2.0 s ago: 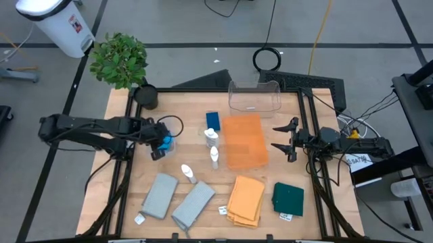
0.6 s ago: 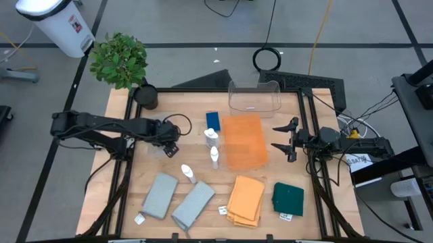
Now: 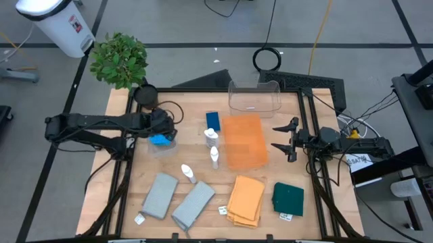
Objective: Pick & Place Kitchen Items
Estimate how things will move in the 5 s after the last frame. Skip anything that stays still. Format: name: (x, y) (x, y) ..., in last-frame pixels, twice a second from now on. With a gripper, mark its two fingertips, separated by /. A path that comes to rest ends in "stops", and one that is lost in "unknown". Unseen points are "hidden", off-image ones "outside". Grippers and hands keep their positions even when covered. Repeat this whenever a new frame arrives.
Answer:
light blue sponge: (160, 138) (167, 136) (168, 135) stops
small clear plastic container: (162, 138) (167, 133) stops
robot's left gripper: (159, 121)/(170, 127) (171, 120)/(180, 127) (171, 117)/(180, 124) (179, 112)/(188, 119) (182, 111)/(190, 118) (182, 110)/(190, 118) (182, 110)/(190, 118) (195, 108)/(201, 117) (209, 112)/(214, 120) (215, 115)/(220, 124) (212, 120)/(216, 129)

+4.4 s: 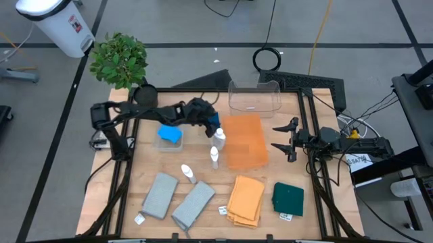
dark blue sponge: (213, 122) (213, 122) (213, 122) (213, 122) (209, 123) (205, 125) hidden hidden hidden (192, 114) (171, 119)
robot's left gripper: (215, 115)/(220, 124) (211, 120)/(216, 129) (208, 123)/(213, 131) (208, 126)/(210, 129) (203, 126)/(203, 127) (204, 128)/(205, 134) (205, 131)/(206, 139) (206, 133)/(206, 133) (205, 126)/(205, 126) (197, 117)/(197, 117) (174, 125)/(174, 125)

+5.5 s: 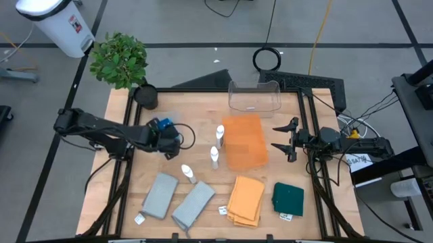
robot's left gripper: (169, 135)/(169, 135) (173, 141)/(174, 143) (173, 139)/(175, 143) (175, 134)/(178, 138) (175, 125)/(177, 129) (168, 124)/(170, 128) (169, 128)/(171, 131) (171, 131)/(172, 135) (174, 135)/(174, 139) stops

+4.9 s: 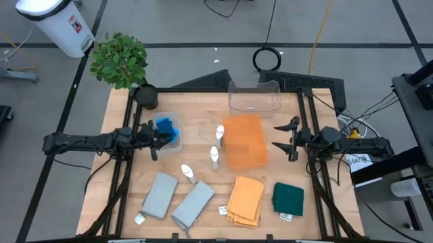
dark green folded cloth: (288, 200) (288, 200) (288, 200) (288, 200) (288, 200) (288, 201) (288, 201) (283, 200) (258, 177) (244, 139) (242, 136)
robot's right gripper: (272, 144)/(273, 131) (282, 141)/(279, 129) (289, 136)/(284, 125) (285, 171)/(284, 162) (284, 188)/(282, 179) (284, 195)/(282, 187) (284, 193)/(283, 191) (282, 192)/(282, 192) (266, 169)/(266, 169) (251, 136)/(251, 136) (246, 131)/(246, 131)

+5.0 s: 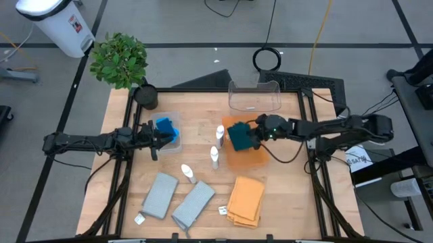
robot's right gripper: (246, 131)/(246, 131) (247, 130)/(248, 130) (244, 132)/(246, 128) (243, 129)/(247, 122) (243, 126)/(244, 123) (247, 135)/(247, 135) (238, 135)/(238, 135) (251, 134)/(251, 134) (245, 137)/(245, 137) (242, 142)/(243, 141) (249, 180)/(249, 177)

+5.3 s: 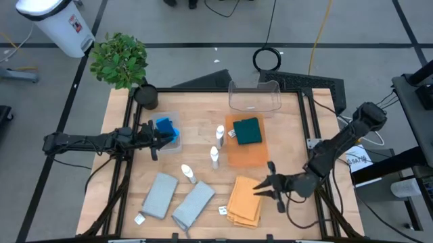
orange folded cloth: (245, 202) (245, 202) (244, 201) (244, 201) (232, 195) (233, 194) (234, 197) (235, 202) stops
robot's right gripper: (255, 192)/(255, 189) (261, 189)/(260, 186) (255, 200)/(254, 198) (257, 203)/(257, 203) (240, 208)/(240, 208) (247, 189)/(247, 189) (253, 193)/(253, 193) (252, 206)/(252, 206) (261, 199)/(263, 189) (261, 211)/(264, 202) (253, 204)/(257, 197)

